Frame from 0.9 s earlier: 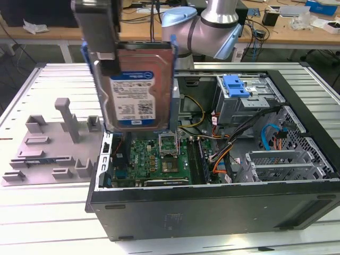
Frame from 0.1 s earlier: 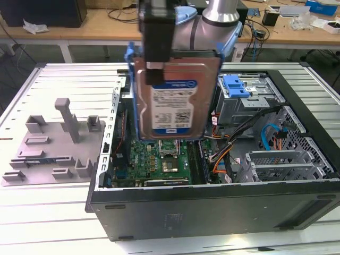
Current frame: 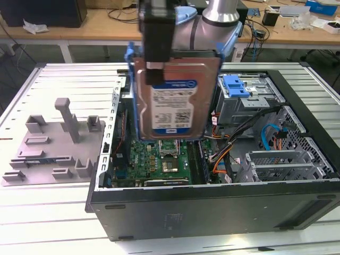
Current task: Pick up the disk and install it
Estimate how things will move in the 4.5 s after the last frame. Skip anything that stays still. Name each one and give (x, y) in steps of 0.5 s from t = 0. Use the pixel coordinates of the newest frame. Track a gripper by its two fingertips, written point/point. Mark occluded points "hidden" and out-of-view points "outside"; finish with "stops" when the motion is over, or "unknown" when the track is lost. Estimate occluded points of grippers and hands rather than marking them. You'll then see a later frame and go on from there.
hard disk in blue caddy: (174, 96) (200, 99) (213, 101) (219, 102) (220, 102) (221, 102) stops
gripper: (157, 73)/(158, 85) (180, 76)/(183, 89) (196, 78)/(200, 91) (197, 78)/(201, 91) (198, 78)/(202, 91) stops

